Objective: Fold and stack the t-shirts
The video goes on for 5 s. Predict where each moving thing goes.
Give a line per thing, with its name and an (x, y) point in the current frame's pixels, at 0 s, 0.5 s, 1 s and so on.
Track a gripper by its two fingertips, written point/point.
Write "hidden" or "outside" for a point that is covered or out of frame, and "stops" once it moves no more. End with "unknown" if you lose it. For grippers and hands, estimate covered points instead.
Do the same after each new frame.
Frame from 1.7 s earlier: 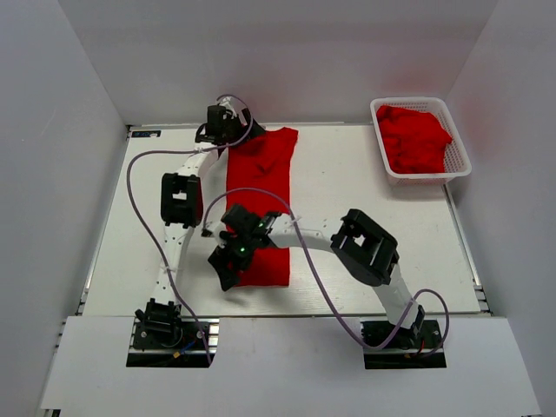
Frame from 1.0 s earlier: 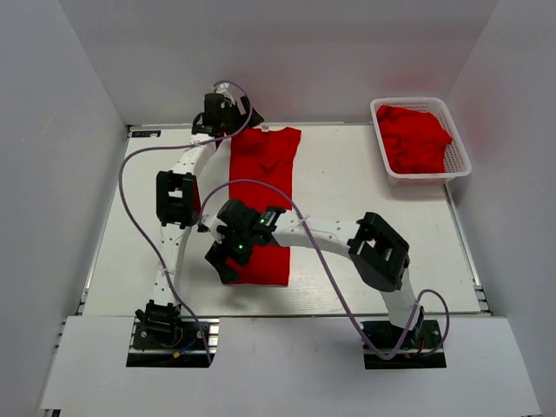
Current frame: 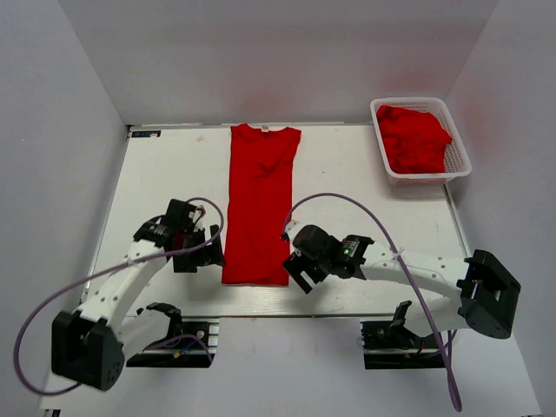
red t-shirt: (260, 207) (260, 207) (260, 207) (260, 206) (262, 208) (262, 194) (262, 186) (262, 182) stops
robot's left gripper: (198, 269)/(225, 264) (211, 284)/(237, 278) (213, 281)/(239, 276) (235, 276)/(235, 276) (232, 274)/(232, 274) (242, 231)/(242, 231) (238, 197)/(238, 197) (240, 190)/(240, 190) (226, 182)/(250, 176) (208, 183)/(234, 176) (207, 227)/(233, 221)
robot's right gripper: (299, 282)/(318, 262) (282, 282)/(303, 265) (278, 285)/(298, 268) (283, 276)/(283, 276) (287, 282)/(287, 282) (282, 240)/(282, 240) (283, 204)/(283, 204) (286, 195)/(286, 195) (276, 194)/(297, 187) (278, 191)/(299, 181) (275, 220)/(296, 213)

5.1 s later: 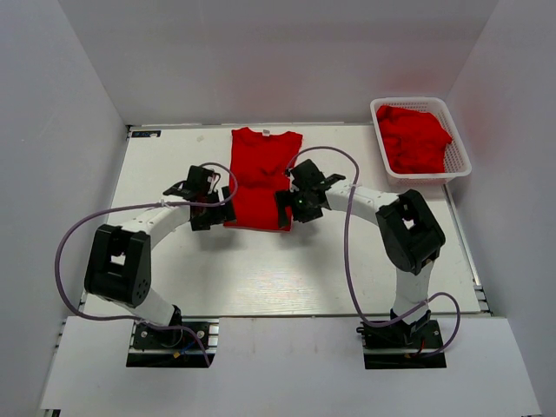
red t-shirt: (262, 181) (262, 181) (261, 182) (254, 193) (253, 206) (250, 200) (251, 196) (251, 193) stops
robot's left gripper: (210, 227)/(235, 220) (218, 223)/(235, 218) (231, 218)/(231, 218) (226, 228)/(226, 228) (219, 222)/(219, 222) (215, 188)/(215, 188) (217, 178)/(217, 178) (215, 173)/(220, 171) (203, 168)/(228, 160) (209, 186)/(231, 182) (218, 199)/(232, 197)
robot's right gripper: (280, 226)/(302, 221) (278, 219)/(296, 218) (281, 222)/(285, 222) (288, 232)/(288, 232) (292, 222)/(292, 222) (279, 183)/(279, 183) (279, 173)/(279, 173) (270, 168)/(283, 169) (271, 157)/(293, 159) (279, 177)/(302, 178) (282, 180)/(305, 180)

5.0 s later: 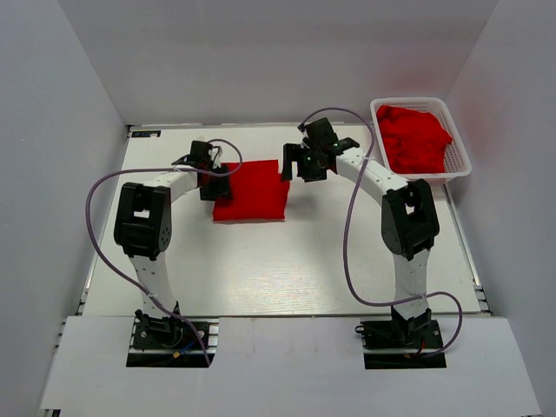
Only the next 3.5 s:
red t-shirt: (251, 190) (243, 182) (191, 155) (170, 152) (155, 151) stops
robot's left gripper: (218, 199)/(232, 197) (215, 183)/(218, 183) (163, 154)/(166, 154) (141, 153)/(144, 153) (127, 150)/(131, 150) (117, 143)/(143, 142) (159, 141)/(185, 137) (223, 198)/(250, 196)
robot's right gripper: (282, 180)/(305, 180) (286, 180)/(310, 179) (296, 173)/(321, 170) (297, 167)/(323, 164) (295, 161)/(321, 159) (294, 162)/(320, 160) (306, 174)/(332, 173) (330, 203)/(356, 206)

